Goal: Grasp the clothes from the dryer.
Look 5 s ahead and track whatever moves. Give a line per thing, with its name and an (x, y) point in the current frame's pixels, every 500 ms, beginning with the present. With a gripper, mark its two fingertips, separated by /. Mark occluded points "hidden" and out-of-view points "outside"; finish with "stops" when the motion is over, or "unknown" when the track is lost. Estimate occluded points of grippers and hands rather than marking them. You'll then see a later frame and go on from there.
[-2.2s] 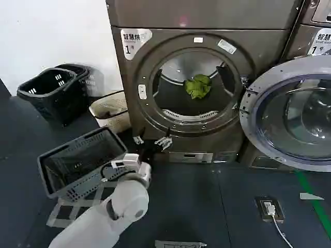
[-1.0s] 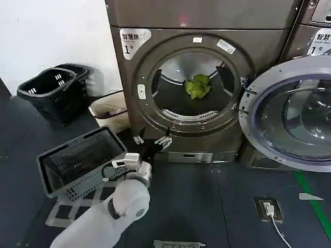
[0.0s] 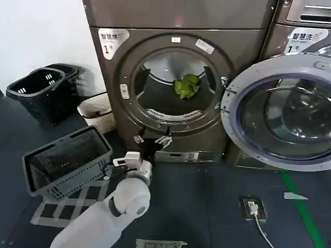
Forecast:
green cloth: (187, 86) (181, 86) (176, 86) (169, 86) (168, 86) (168, 87) (168, 89) (170, 93) (168, 96) (168, 100) (166, 105)
black two-finger gripper: (145, 127)/(169, 126) (145, 127)/(169, 126) (145, 126)/(169, 126) (145, 126)/(169, 126) (145, 126)/(169, 126) (143, 125)/(167, 125) (141, 124)/(165, 123) (139, 122)/(163, 121) (139, 121)/(162, 120) stops

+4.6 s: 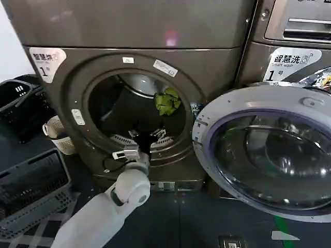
green cloth: (168, 101) (166, 106) (165, 111) (165, 117) (163, 125) hidden hidden hidden hidden hidden hidden
black two-finger gripper: (138, 120)/(162, 120) (137, 120)/(161, 119) (137, 120)/(161, 119) (136, 119)/(160, 119) (136, 118)/(159, 118) (135, 118)/(159, 117) (135, 117)/(159, 117) (141, 114)/(163, 114) (149, 110)/(170, 110) (151, 109)/(171, 110) (149, 112)/(168, 113)

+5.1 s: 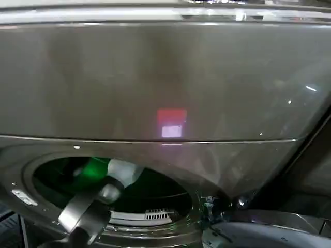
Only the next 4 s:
black two-finger gripper: (149, 112)/(168, 113) (149, 117)/(166, 118) (148, 121)/(164, 122) (150, 124)/(161, 124) (155, 125)/(158, 125) (154, 121)/(157, 121) (153, 117)/(156, 117) (152, 114)/(155, 114) (151, 113)/(154, 113)

